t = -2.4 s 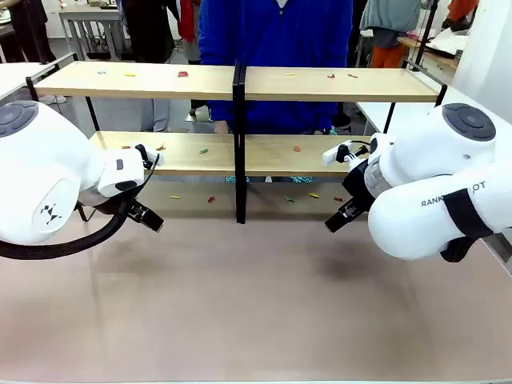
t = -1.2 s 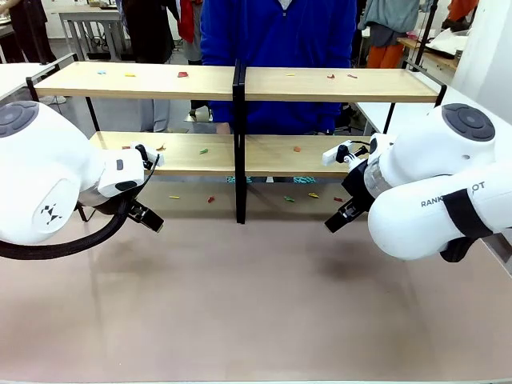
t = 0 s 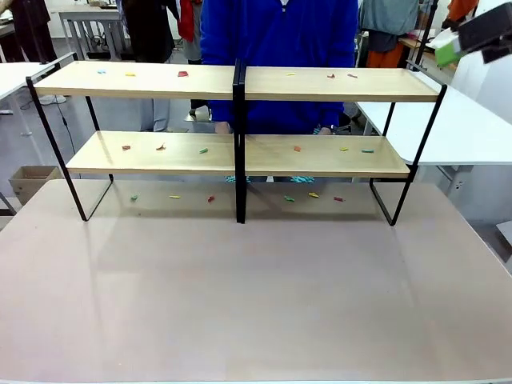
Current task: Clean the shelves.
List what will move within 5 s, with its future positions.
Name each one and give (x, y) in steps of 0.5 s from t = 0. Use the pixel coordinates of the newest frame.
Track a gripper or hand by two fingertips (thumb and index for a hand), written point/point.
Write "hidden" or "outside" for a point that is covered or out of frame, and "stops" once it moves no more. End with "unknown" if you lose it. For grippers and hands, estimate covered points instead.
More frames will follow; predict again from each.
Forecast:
teal chenille duster: (304, 166) (288, 87) (278, 11) hidden hidden hidden (331, 12) stops
hand on the right: (315, 136)/(317, 147) (292, 66)/(290, 81) (272, 1)/(266, 10) outside (322, 0)/(317, 2) (317, 1)/(310, 4) (312, 1)/(303, 6) stops
robot's right gripper: (480, 63)/(436, 62) (479, 50)/(433, 52) (487, 57)/(440, 57) (487, 70)/(440, 69) (476, 82)/(430, 90) (476, 85)/(430, 96) (476, 84)/(430, 95) (477, 63)/(431, 72) (477, 63)/(430, 72) (477, 63)/(430, 72) (422, 47)/(392, 17)

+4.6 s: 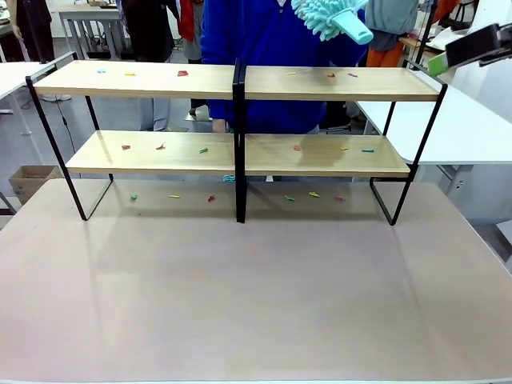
teal chenille duster: (331, 14) (332, 15) (333, 16) (330, 14) (332, 14) (366, 7) hidden hidden hidden hidden (468, 38)
teal chenille duster: (231, 176) (232, 176) (233, 176) (233, 176) (234, 176) (242, 176) (251, 175) (264, 173) (267, 173) (274, 146) (290, 139)
hand on the left: (225, 140)/(220, 148) (226, 140)/(221, 148) (226, 141)/(221, 149) (226, 141)/(222, 149) (228, 141)/(223, 149) (236, 144)/(231, 152) (232, 164)/(226, 171) (230, 173)/(224, 179) (229, 173)/(222, 180) (266, 134)/(259, 144) (267, 127)/(262, 136)
hand on the right: (310, 2)/(301, 5) (311, 2)/(302, 5) (312, 2)/(302, 6) (310, 2)/(301, 6) (310, 2)/(301, 6) (309, 107)/(315, 112) (307, 162)/(314, 168) (309, 175)/(314, 182) (305, 175)/(310, 182) (293, 135)/(291, 146) (311, 131)/(309, 142)
robot's right gripper: (477, 64)/(430, 71) (399, 44)/(374, 7) (345, 42)/(337, 5) (341, 36)/(335, 15) (341, 29)/(339, 23) (367, 12)/(365, 5) outside outside outside outside outside

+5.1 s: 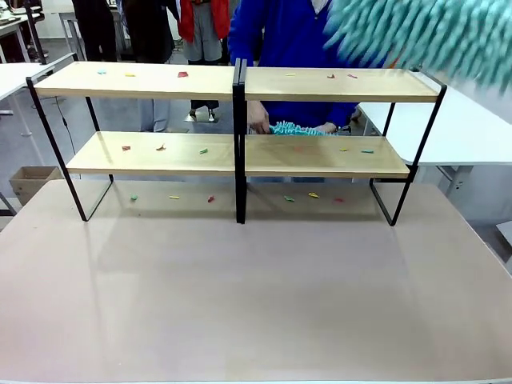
teal chenille duster: (468, 38) (416, 306) (381, 265) (306, 237) (246, 230) (237, 229) (220, 216) (219, 213) (218, 209) (210, 210) (202, 211)
teal chenille duster: (293, 138) (285, 45) (258, 31) (273, 46) (290, 48) hidden (376, 54) (382, 52) (387, 50) (391, 34) hidden
red paper scrap: (331, 76) (331, 76) (331, 76) (331, 76) hidden hidden hidden hidden (404, 210) stops
pink paper scrap: (352, 76) (352, 76) (352, 76) (352, 76) hidden hidden hidden hidden (404, 214) stops
hand on the left: (267, 126)/(262, 134) (254, 53)/(249, 63) (249, 17)/(243, 27) (276, 14)/(286, 18) (291, 18)/(302, 21) outside (360, 28)/(354, 46) (363, 28)/(357, 47) (366, 29)/(360, 47) (357, 27)/(353, 45) outside
hand on the right: (315, 130)/(312, 141) (342, 147)/(346, 156) (334, 145)/(337, 153) outside outside outside outside outside outside outside outside
robot's right gripper: outside outside (480, 269)/(482, 276) (344, 254)/(340, 258) (277, 245)/(273, 249) (270, 248)/(265, 251) (241, 237)/(235, 238) (249, 230)/(243, 231) (231, 231)/(226, 231) (216, 235)/(211, 234) (216, 234)/(211, 233)

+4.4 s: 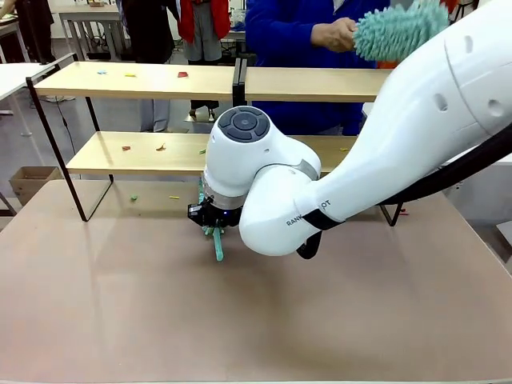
teal chenille duster: (211, 210) (203, 210) (195, 211) (187, 212) (169, 214) (150, 217) (142, 224) (142, 231) (118, 226) (139, 232) (160, 238)
teal chenille duster: (391, 34) hidden hidden hidden hidden hidden (246, 4) (220, 24) (213, 44) (173, 42) (132, 40)
light blue paper scrap: (102, 72) (102, 72) (102, 72) (102, 72) (102, 72) (102, 72) (102, 72) (102, 72) (102, 72) (84, 82) (67, 92)
yellow paper scrap: (130, 74) (130, 74) (130, 74) (130, 74) (130, 74) (130, 74) (130, 74) (130, 74) (130, 74) (104, 83) (79, 91)
green paper scrap: (134, 198) (134, 198) (134, 198) (134, 198) (120, 204) (106, 211) (99, 223) (103, 255) (95, 285) (97, 288) (99, 292)
yellow paper scrap: (174, 197) (173, 197) (172, 197) (171, 198) hidden hidden hidden hidden (83, 246) (93, 259) (102, 273)
hand on the left: (357, 27)/(353, 45) outside outside outside outside outside (245, 2)/(236, 8) outside (209, 10)/(220, 11) (184, 11)/(191, 17) (159, 13)/(162, 23)
robot's right gripper: (218, 232)/(213, 231) (216, 234)/(211, 234) (213, 233)/(208, 233) (199, 233)/(194, 233) (171, 228)/(166, 228) (155, 231)/(150, 232) (170, 242)/(165, 244) (198, 265)/(196, 268) (187, 244)/(186, 247) (199, 253)/(196, 255) (200, 258)/(198, 261)

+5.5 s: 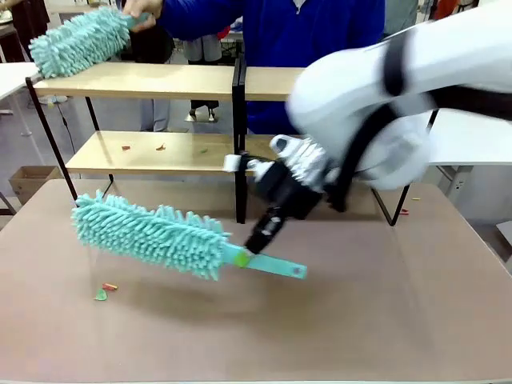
teal chenille duster: (181, 245) (310, 178) (294, 198) (464, 76) hidden hidden hidden (504, 32) (468, 196) (456, 203) (425, 201)
teal chenille duster: (92, 38) (93, 38) (229, 78) (260, 164) (268, 170) (238, 139) (207, 108) (202, 72) (224, 117) (213, 121) (173, 119)
yellow paper scrap: (54, 99) (87, 197) stops
hand on the left: (134, 15)/(133, 30) (134, 14)/(134, 29) (194, 56)/(189, 67) (230, 152)/(225, 161) (229, 173)/(223, 179) (212, 114)/(206, 122) (194, 56)/(190, 64) (195, 31)/(188, 38) (228, 70)/(222, 78) (226, 75)/(220, 83) (202, 75)/(194, 82)
robot's right gripper: (241, 265)/(240, 267) (368, 223)/(367, 225) (354, 243)/(354, 244) outside outside outside outside outside outside outside (483, 221)/(481, 222)

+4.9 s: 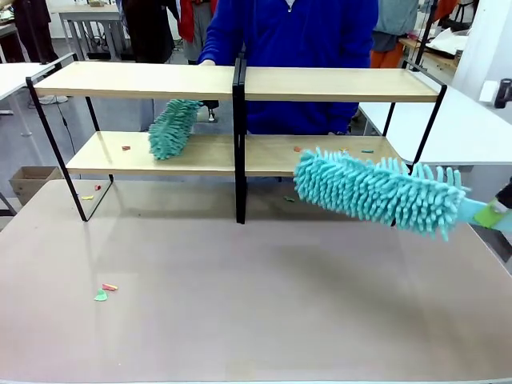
teal chenille duster: (422, 201) (436, 201) (470, 229) (471, 225) (406, 194) (377, 176) (361, 163) (373, 160) (403, 163) (415, 163) (403, 158)
teal chenille duster: (179, 119) (148, 118) (104, 122) (84, 110) (156, 103) (206, 126) (244, 156) (257, 154) (251, 130) (251, 131) (256, 160)
red paper scrap: (126, 148) hidden (93, 193) stops
yellow paper scrap: (344, 149) (344, 149) (344, 149) (344, 149) hidden hidden hidden hidden hidden hidden (406, 199)
teal paper scrap: (367, 151) (367, 151) (367, 151) (367, 151) hidden hidden hidden hidden hidden (411, 202) (411, 202)
hand on the left: (206, 75)/(198, 82) (185, 75)/(176, 82) (159, 75)/(150, 82) (144, 66)/(135, 73) (165, 73)/(156, 80) (192, 110)/(185, 117) (218, 152)/(212, 160) (229, 141)/(222, 149) (228, 94)/(221, 103) (240, 85)/(231, 92) (263, 122)/(253, 127)
hand on the right: outside outside outside outside outside outside (318, 173)/(323, 179) (322, 165)/(327, 172) (329, 152)/(333, 160) (335, 143)/(339, 152) (341, 142)/(345, 151)
robot's right gripper: (485, 227)/(484, 228) (495, 226)/(493, 227) outside outside (457, 213)/(455, 213) (385, 182)/(382, 182) (370, 174)/(365, 174) (393, 183)/(388, 183) (427, 188)/(421, 187) (435, 186)/(428, 185) (421, 180)/(415, 180)

